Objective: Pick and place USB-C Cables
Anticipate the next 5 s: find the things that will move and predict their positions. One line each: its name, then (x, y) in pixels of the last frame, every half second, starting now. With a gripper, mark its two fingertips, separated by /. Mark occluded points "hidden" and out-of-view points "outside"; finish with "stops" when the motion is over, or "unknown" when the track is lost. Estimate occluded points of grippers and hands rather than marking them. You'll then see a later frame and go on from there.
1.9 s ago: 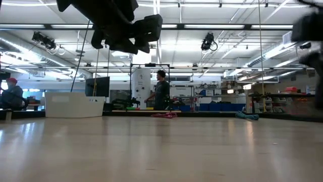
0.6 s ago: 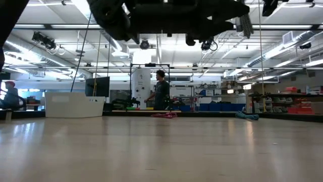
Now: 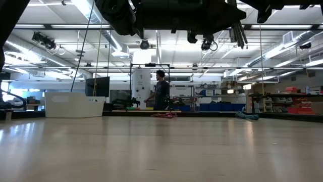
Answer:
black and white braided cable: (237, 22) (185, 25) (148, 43) (122, 70) (95, 98) hidden hidden hidden hidden hidden hidden
teal coiled cable: (247, 116) (247, 116) (247, 116) (247, 116) (247, 116) (247, 116) (247, 116) (247, 116) (247, 116) (247, 116) (215, 90)
robot's left gripper: (240, 19)/(246, 13) (201, 21)/(202, 21) (127, 57)/(128, 57) (92, 84)/(93, 84) (81, 101)/(82, 102) (69, 98)/(75, 102) (100, 78)/(106, 81) (161, 57)/(169, 57) (169, 74)/(177, 76) (170, 76)/(177, 77) (164, 86)/(170, 88)
robot's right gripper: outside (235, 7)/(234, 11) (230, 68)/(229, 70) (223, 84)/(223, 84) (222, 88)/(222, 87) (220, 83)/(221, 82) (216, 73)/(217, 74) (225, 97)/(228, 96) (243, 115)/(252, 112) (245, 120)/(247, 119) (211, 90)/(211, 90)

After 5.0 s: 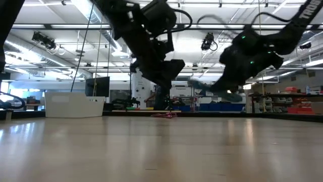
teal coiled cable: (215, 90) (215, 56) (207, 49) (195, 60) (158, 59) (81, 77) (68, 98) hidden hidden hidden hidden
robot's left gripper: (164, 86)/(170, 88) (191, 51)/(193, 47) (208, 45)/(214, 36) (212, 45)/(213, 43) (170, 47)/(171, 47) (94, 74)/(96, 74) (77, 96)/(79, 96) (71, 90)/(78, 94) (120, 68)/(127, 69) (146, 65)/(153, 61) (138, 67)/(146, 63)
robot's right gripper: (211, 90)/(211, 90) (218, 47)/(218, 47) (206, 48)/(206, 48) (205, 59)/(204, 61) (207, 73)/(206, 76) (207, 73)/(206, 76) (207, 73)/(206, 77) (208, 76)/(207, 79) (206, 95)/(207, 98) (185, 72)/(188, 74) (164, 88)/(168, 89)

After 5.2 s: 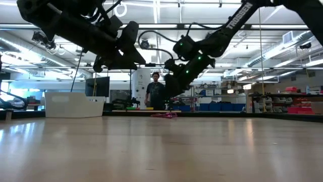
pink coiled cable: (165, 115) (166, 115) (168, 115) (179, 115) (205, 95) (177, 28) (166, 14) (161, 19) (136, 20) (110, 20) (89, 22)
robot's left gripper: (138, 68)/(146, 63) (138, 68)/(145, 64) (138, 69)/(145, 64) (130, 71)/(138, 68) (131, 72)/(139, 68) (151, 46)/(155, 41) (158, 12)/(160, 1) (164, 5)/outside (152, 12)/(152, 11) (123, 13)/(123, 14) (94, 11)/(94, 12)
robot's right gripper: (160, 97)/(166, 97) (165, 115)/(172, 114) (180, 121)/(181, 120) (194, 123)/(195, 122) (205, 101)/(204, 102) (182, 44)/(182, 44) (167, 23)/(167, 24) (163, 29)/(163, 30) (177, 96)/(178, 96) (190, 114)/(191, 113) (190, 114)/(190, 113)

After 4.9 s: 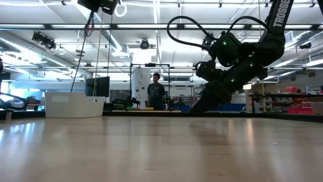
pink coiled cable: (90, 20) (86, 28) (91, 52) hidden hidden hidden hidden hidden hidden hidden hidden
robot's left gripper: (99, 11)/(99, 11) (95, 19)/(96, 19) (101, 42)/(102, 42) (85, 83)/(86, 83) (88, 101)/(90, 101) (82, 103)/(89, 103) (90, 77)/(99, 77) (113, 67)/(118, 64) stops
robot's right gripper: (190, 114)/(190, 113) (188, 111)/(188, 111) (187, 111)/(188, 111) (187, 110)/(187, 110) (187, 110)/(187, 110) (187, 110)/(187, 110) (196, 116)/(196, 115) (215, 73)/(213, 78) (231, 55)/(230, 55) (242, 28)/(242, 28) (248, 32)/(248, 32)

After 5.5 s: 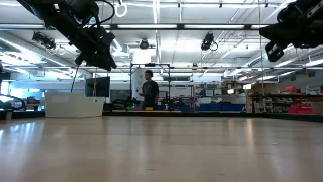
robot's left gripper: (111, 70)/(116, 68) (111, 70)/(115, 68) (110, 70)/(115, 68) (111, 61)/(115, 59) (106, 54)/(106, 54) (99, 47)/(99, 47) (85, 37)/(85, 37) (86, 48)/(85, 47) (86, 43)/(86, 43) stops
robot's right gripper: (258, 32)/(258, 32) (262, 38)/(262, 38) (249, 49)/(249, 49) (247, 53)/(247, 54) (247, 53)/(246, 54) stops

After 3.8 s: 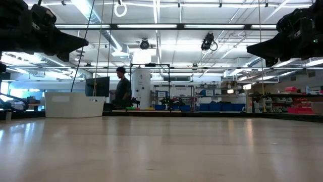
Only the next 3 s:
robot's left gripper: (86, 43)/(86, 43) (86, 43)/(86, 42) (86, 43)/(86, 42) (86, 43)/(86, 42) (86, 43)/(86, 42) (80, 36)/(79, 35) (80, 36)/(79, 35)

